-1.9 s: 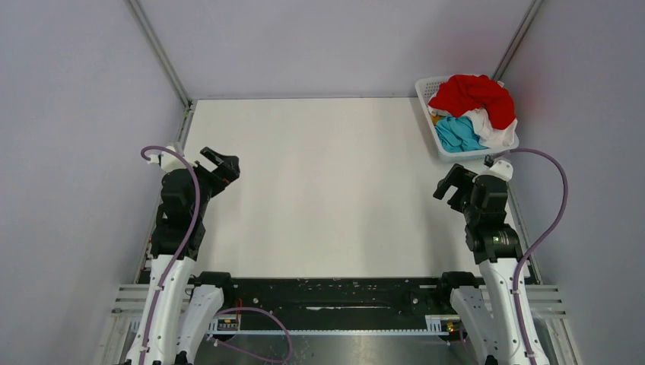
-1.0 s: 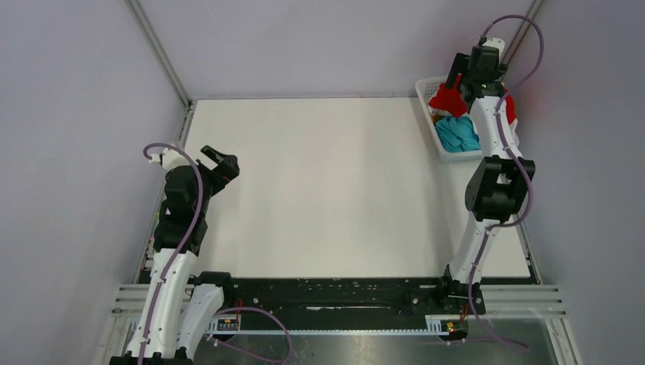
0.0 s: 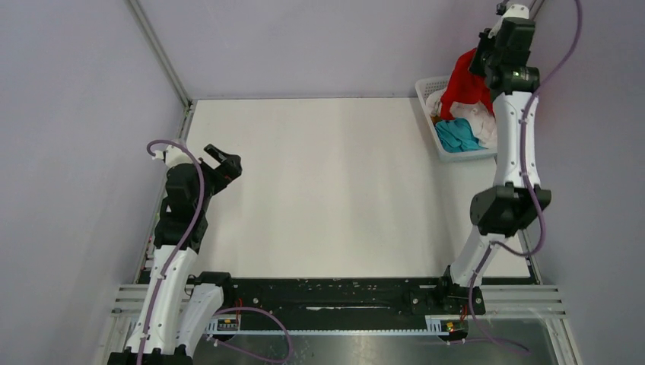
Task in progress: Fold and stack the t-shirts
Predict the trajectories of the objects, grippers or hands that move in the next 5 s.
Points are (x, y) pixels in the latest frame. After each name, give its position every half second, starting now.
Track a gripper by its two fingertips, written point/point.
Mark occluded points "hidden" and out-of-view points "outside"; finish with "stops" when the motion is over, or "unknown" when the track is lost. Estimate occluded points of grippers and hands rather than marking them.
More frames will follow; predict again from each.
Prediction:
red t-shirt: (470, 85) (358, 128) (342, 202) (354, 213) (355, 214) (356, 215) (354, 215) (335, 173) (347, 190) stops
robot's left gripper: (214, 173)/(237, 156) (220, 172)/(242, 157) (221, 170)/(239, 149) (255, 197)/(275, 179) (287, 210)/(304, 201) (303, 206)/(304, 206) (298, 204)/(299, 203) (277, 158)/(277, 158) (237, 130)/(238, 130) (238, 133)/(239, 133) (251, 135)/(252, 134)
robot's right gripper: (473, 60)/(476, 60) (379, 71)/(381, 70) (380, 173)/(394, 169) (387, 199)/(417, 196) (337, 180)/(361, 170) (327, 185)/(348, 174) (345, 183)/(345, 183) (390, 147)/(391, 147) (413, 149)/(414, 148) (414, 160)/(415, 159) (392, 149)/(392, 148)

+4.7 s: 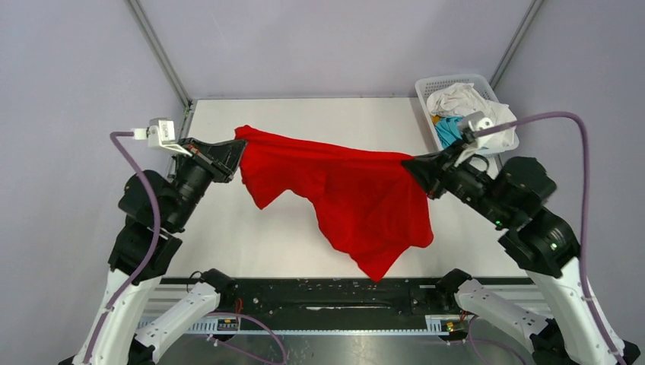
red t-shirt: (346, 194) (352, 195) (358, 197) (358, 197) (358, 197) (352, 198) (343, 201) (331, 205) (325, 209) (322, 211) (307, 193)
robot's left gripper: (243, 137)/(243, 137) (258, 132)/(265, 128) (268, 144)/(291, 133) (282, 174)/(304, 169) (274, 177)/(287, 170) (288, 172)/(288, 172) (257, 198)/(257, 198) (251, 211)/(251, 211) (241, 221)/(242, 220) (240, 221)/(241, 221) (223, 166)/(223, 166)
robot's right gripper: (404, 157)/(405, 157) (383, 134)/(384, 134) (377, 140)/(403, 137) (391, 194)/(418, 198) (395, 203)/(422, 207) (397, 211)/(424, 215) (376, 240)/(402, 240) (363, 220)/(390, 220) (384, 257)/(411, 259) (390, 264)/(390, 264) (402, 190)/(402, 190)

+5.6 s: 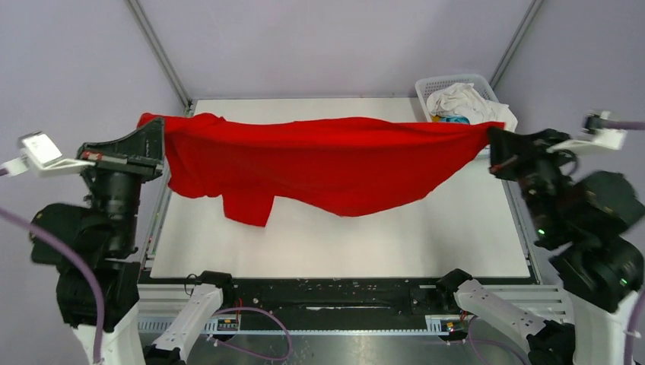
red t-shirt: (307, 161) (310, 194) (318, 204) (319, 192) (319, 189) (320, 187) (322, 177) (325, 165) stops
robot's left gripper: (158, 115)/(159, 114) (115, 134)/(116, 134) (181, 108)/(181, 108) (245, 132)/(259, 124) (247, 149)/(270, 134) (262, 196)/(285, 182) (276, 181)/(297, 166) (273, 171)/(295, 156) (246, 239)/(271, 223) (250, 250)/(265, 241) (261, 240)/(262, 240)
robot's right gripper: (490, 125)/(490, 125) (537, 138)/(537, 138) (484, 121)/(484, 121) (401, 122)/(417, 124) (386, 137)/(413, 142) (368, 200)/(393, 205) (366, 176)/(390, 184) (377, 154)/(400, 163) (402, 190)/(427, 202) (405, 187)/(430, 199) (409, 189)/(435, 202)

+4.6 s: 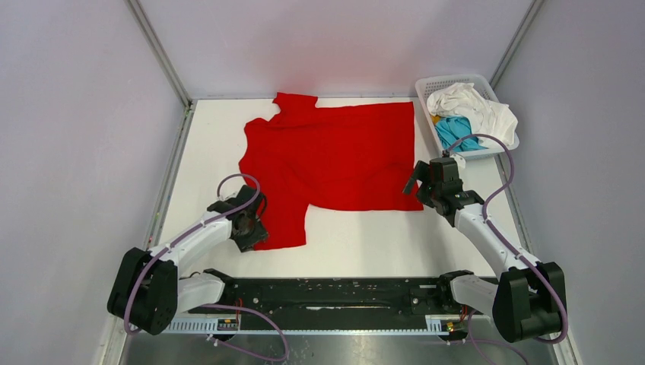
red t-shirt: (326, 162) (326, 162) (326, 162) (326, 162) (326, 162) (325, 162) (320, 152) (300, 177) (300, 222) (326, 234) (335, 220)
robot's left gripper: (253, 247)/(263, 241) (261, 240)/(261, 239) (259, 239)/(259, 239) (258, 240)/(258, 240) (256, 239)/(257, 238) (255, 234)/(255, 234) (244, 182)/(245, 181) (152, 124)/(153, 123) (22, 123)/(23, 123) (199, 67)/(200, 67) (262, 107)/(263, 107)
robot's right gripper: (406, 187)/(431, 199) (410, 193)/(435, 205) (411, 205)/(436, 218) (405, 198)/(426, 211) (401, 194)/(417, 204) (408, 199)/(408, 199) (412, 173)/(412, 173) (463, 138)/(463, 138) (500, 171)/(500, 171) (453, 151)/(453, 151) (415, 159)/(415, 159)

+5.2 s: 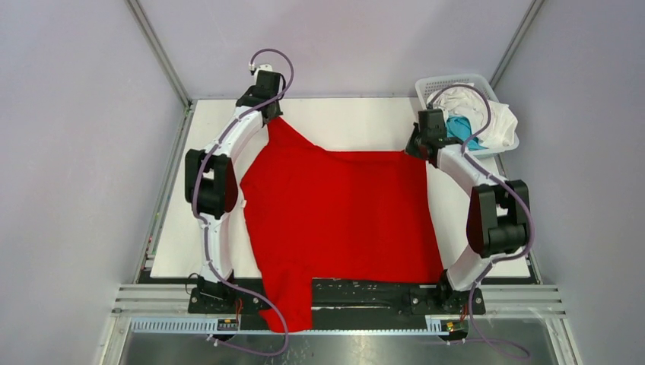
red t-shirt: (335, 217) (337, 206) (338, 205) (338, 205) (338, 205) (338, 205) (338, 204) (338, 203) (338, 199) (338, 190) (339, 188)
robot's left gripper: (268, 112)/(268, 112) (258, 95)/(279, 85) (269, 122)/(292, 109) (280, 142)/(295, 130) (285, 141)/(291, 136) (289, 133)/(289, 132) (301, 110)/(316, 93) (282, 122)/(304, 106) (264, 208)/(287, 192) (268, 182)/(289, 166) (250, 204)/(272, 186)
robot's right gripper: (411, 150)/(411, 150) (410, 124)/(421, 130) (393, 141)/(416, 152) (385, 157)/(406, 169) (384, 156)/(405, 168) (385, 157)/(406, 169) (386, 160)/(408, 172) (382, 168)/(405, 178) (370, 201)/(394, 208) (372, 182)/(395, 192) (353, 191)/(378, 192)

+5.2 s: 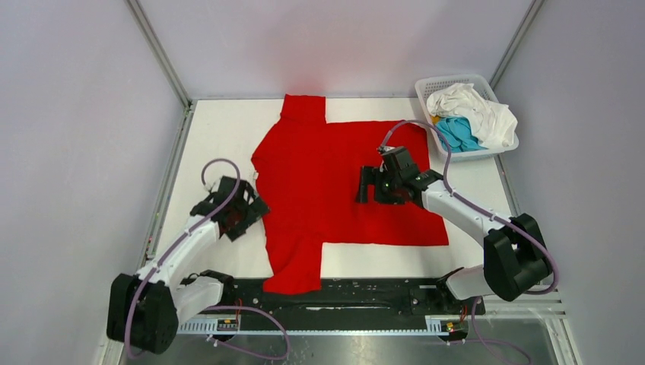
robot's left gripper: (245, 230)/(267, 212) (252, 229)/(265, 218) (269, 216)/(270, 215) (305, 207)/(306, 207) (308, 207)/(326, 204) (288, 203)/(299, 198) (291, 201)/(292, 200) (280, 196)/(281, 195) (221, 207)/(231, 200) (247, 192)/(271, 177) (265, 186)/(287, 172)
robot's right gripper: (356, 200)/(381, 200) (363, 212)/(389, 214) (369, 215)/(395, 216) (374, 217)/(401, 217) (378, 217)/(405, 217) (380, 219)/(407, 219) (382, 222)/(410, 222) (384, 223)/(412, 224) (384, 222)/(411, 223) (382, 215)/(409, 219) (378, 210)/(404, 214)

